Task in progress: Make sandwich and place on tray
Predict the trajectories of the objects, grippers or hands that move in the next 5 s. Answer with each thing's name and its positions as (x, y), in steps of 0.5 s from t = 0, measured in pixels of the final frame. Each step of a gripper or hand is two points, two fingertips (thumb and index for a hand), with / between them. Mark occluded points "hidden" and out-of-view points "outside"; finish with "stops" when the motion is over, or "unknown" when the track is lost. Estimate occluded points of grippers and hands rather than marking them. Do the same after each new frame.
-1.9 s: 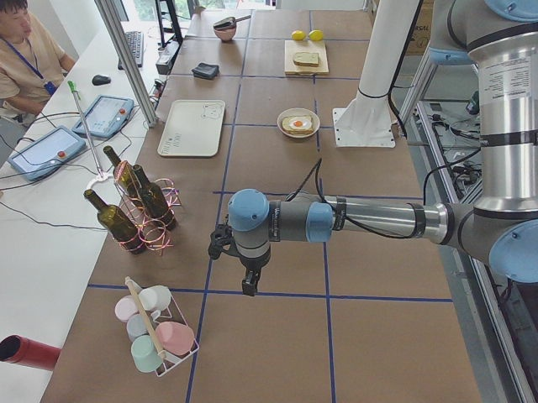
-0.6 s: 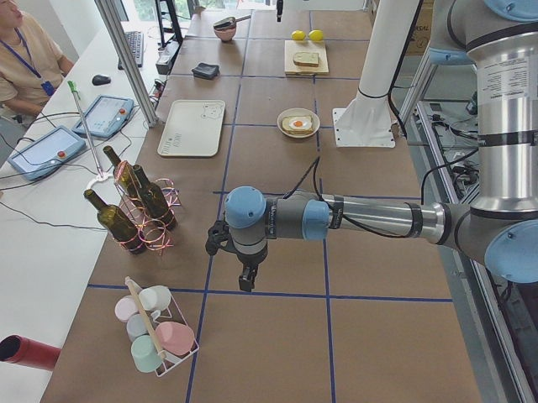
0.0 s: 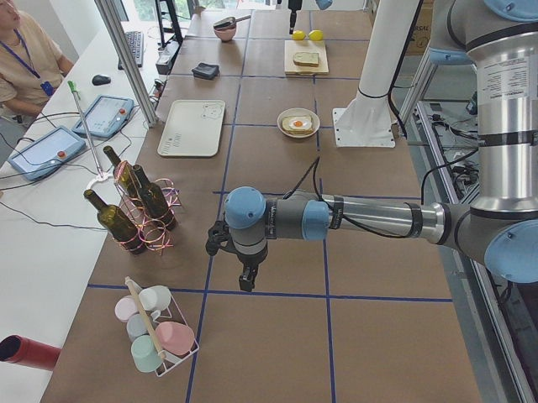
plain bread slice: (306, 59) (306, 59) (306, 59) (306, 59) (306, 59) (306, 59) (306, 59) (307, 59) (299, 59) (289, 62) (288, 75)
robot's right gripper: (291, 37)/(291, 33) (295, 48)/(295, 44) (299, 55)/(298, 51) (301, 56)/(301, 52) (302, 57)/(302, 54) (302, 57)/(302, 55) (304, 55)/(304, 55) (303, 52)/(303, 52) (296, 49)/(296, 49) (287, 52)/(287, 52) (277, 59)/(277, 59)

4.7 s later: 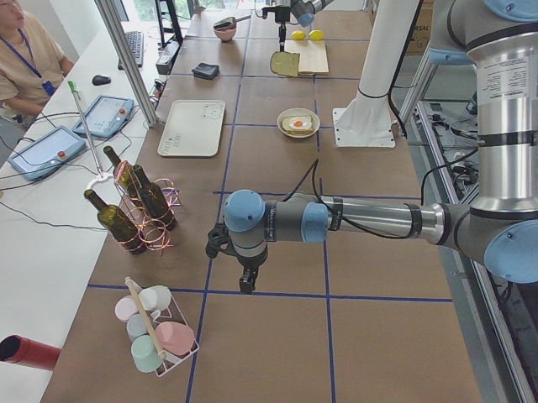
plain bread slice: (285, 64) (290, 83) (295, 102) (296, 110) (297, 115) stops
human hand on the left: (39, 113)/(34, 121) (39, 113)/(34, 121) (39, 113)/(34, 121) (39, 113)/(34, 121) (39, 113)/(35, 120) (39, 113)/(35, 120) outside outside (13, 22)/(17, 18) (18, 22)/(22, 18) (20, 24)/(25, 19)
robot's left gripper: (251, 288)/(260, 259) (251, 288)/(260, 259) (252, 288)/(261, 259) (252, 289)/(261, 260) (252, 288)/(261, 259) (252, 288)/(261, 259) (249, 282)/(259, 254) (226, 257)/(241, 232) (219, 227)/(238, 205) (242, 187)/(255, 167) (276, 159)/(283, 139)
robot's right gripper: (282, 53)/(282, 53) (278, 66)/(278, 66) (290, 91)/(290, 91) (295, 103)/(295, 103) (293, 109)/(293, 109) (289, 110)/(289, 109) (275, 98)/(275, 93) (257, 69)/(255, 63) (250, 38)/(246, 32) (254, 16)/(252, 11) (259, 13)/(257, 7)

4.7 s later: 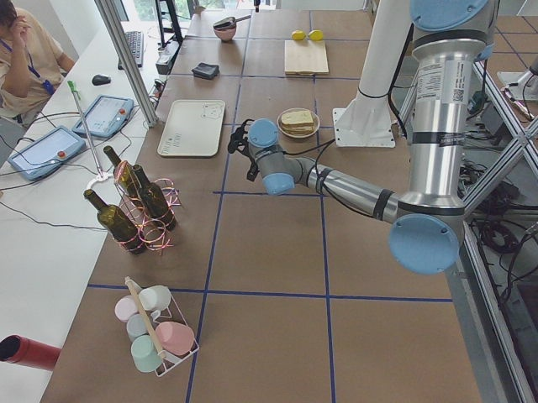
plain bread slice: (297, 118) (297, 118) (297, 118) (297, 118) (297, 118) (297, 118) (297, 118) (296, 118) (286, 114) (253, 112) (221, 112)
round cream plate: (298, 123) (298, 123) (298, 123) (298, 123) (298, 123) (298, 123) (298, 123) (298, 122) (288, 118) (255, 116) (224, 116)
bread slice with fried egg: (298, 124) (298, 124) (298, 124) (298, 124) (298, 124) (298, 124) (298, 124) (297, 124) (287, 120) (254, 118) (223, 118)
human hand on the left: (19, 23)/(24, 18) (21, 25)/(25, 20) (22, 27)/(27, 21) (23, 29)/(28, 23) (27, 29)/(31, 23) (30, 28)/(34, 22) (28, 30)/(29, 23) (28, 30)/(26, 25) (30, 27)/(31, 21) (31, 26)/(31, 21) (35, 31)/(35, 27)
robot's left gripper: (254, 175)/(265, 154) (290, 153)/(294, 133) (298, 140)/(298, 123) (295, 139)/(295, 128) (297, 140)/(296, 132) (297, 137)/(297, 132) (297, 139)/(297, 133) (297, 137)/(297, 135) (293, 132)/(293, 132) (259, 130)/(259, 129) (215, 128)/(215, 127)

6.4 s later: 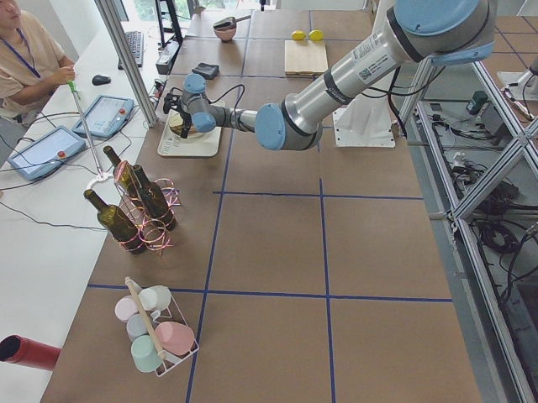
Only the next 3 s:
human hand on the left: (71, 69)/(75, 76) (71, 69)/(75, 76) (71, 69)/(75, 76) (71, 69)/(75, 76) (64, 59)/(67, 64) (46, 36)/(48, 34) (27, 12)/(28, 4)
robot's left gripper: (185, 137)/(188, 124) (188, 142)/(196, 125) (203, 162)/(214, 145) (194, 221)/(211, 201) (228, 277)/(240, 249) (257, 292)/(264, 262) (247, 284)/(256, 254)

